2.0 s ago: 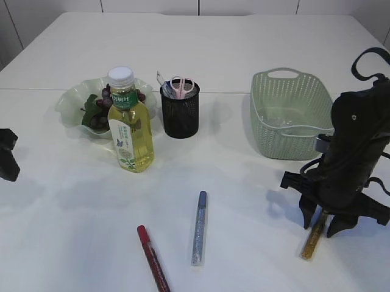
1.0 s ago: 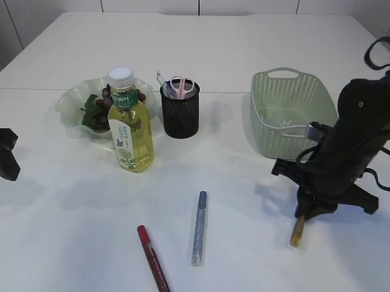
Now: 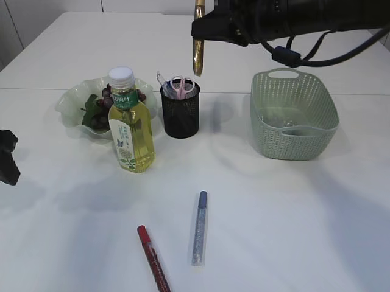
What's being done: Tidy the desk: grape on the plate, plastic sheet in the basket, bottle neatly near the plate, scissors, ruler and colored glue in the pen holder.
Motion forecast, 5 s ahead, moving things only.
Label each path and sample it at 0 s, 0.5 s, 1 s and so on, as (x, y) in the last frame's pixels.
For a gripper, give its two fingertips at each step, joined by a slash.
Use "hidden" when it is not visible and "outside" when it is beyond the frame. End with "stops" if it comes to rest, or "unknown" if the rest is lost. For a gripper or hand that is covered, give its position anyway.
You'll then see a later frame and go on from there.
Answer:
gold glitter glue tube: (199, 38) (187, 40) (182, 52) (182, 88) (181, 111) (181, 111) (181, 111) hidden (181, 111) hidden hidden
robot's left gripper: outside/(14, 179) outside/(11, 186) outside/(9, 188) outside/(8, 189) outside/(5, 192) outside/(7, 187) outside/(19, 174) outside/(23, 165) stops
robot's right gripper: (197, 31)/(200, 32) (186, 34)/(189, 34) (183, 48)/(185, 47) (178, 64)/(188, 60) (189, 40)/(204, 38) (207, 26)/(230, 26) (187, 102)/(214, 98) (182, 169)/(208, 165) (198, 202)/(225, 201) (184, 205)/(211, 205) (186, 215)/(211, 215)

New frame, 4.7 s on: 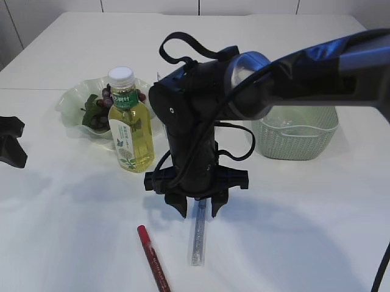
silver glitter glue tube: (199, 228) (199, 228) (199, 228) (197, 228) (198, 228) (192, 178) (186, 129) (180, 80) (189, 43) (185, 59) (182, 103)
robot's left gripper: outside/(23, 162) outside/(23, 162) outside/(22, 162) outside/(22, 162) outside/(22, 162) outside/(22, 162) outside/(22, 162) outside/(19, 171) outside/(17, 176) outside/(15, 180) outside/(15, 181)
robot's right gripper: (186, 210)/(212, 210) (186, 218)/(210, 217) (187, 218)/(208, 217) (192, 219)/(203, 219) (195, 219)/(200, 219) (187, 218)/(192, 217) (186, 156)/(190, 157) (179, 72)/(182, 74) (191, 37)/(193, 37) (187, 41)/(189, 40) (184, 52)/(191, 49)

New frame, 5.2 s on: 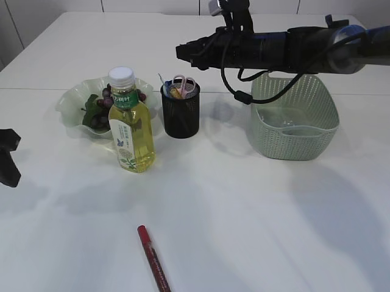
red glitter glue tube: (154, 262) (154, 262) (154, 262) (154, 262) (154, 262) (154, 261) (156, 250) (157, 239) (159, 228) (194, 96) (196, 82)
robot's right gripper: (182, 52)/(191, 48) (189, 53)/(200, 53) (187, 110)/(205, 106) (150, 173)/(173, 164) (134, 255)/(159, 241) (130, 264)/(155, 252) (137, 269)/(161, 257) (147, 264)/(153, 260) (150, 220)/(156, 218) (195, 92)/(198, 93) (189, 18)/(192, 19)

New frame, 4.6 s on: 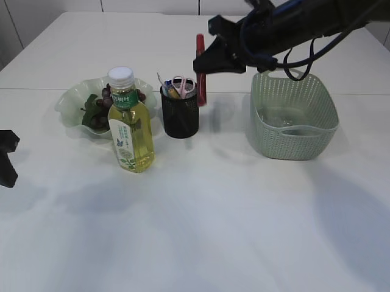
red glitter glue tube: (201, 70) (194, 85) (187, 99) (181, 111) stops
robot's left gripper: outside/(12, 181) outside/(12, 181) outside/(12, 181) outside/(12, 181) outside/(12, 181) outside/(17, 173) outside outside outside stops
robot's right gripper: (198, 67)/(201, 69) (188, 22)/(191, 23) (185, 46)/(188, 45) (182, 59)/(191, 56) (218, 54)/(233, 54) (320, 63)/(343, 57) (383, 86)/outside outside outside stops

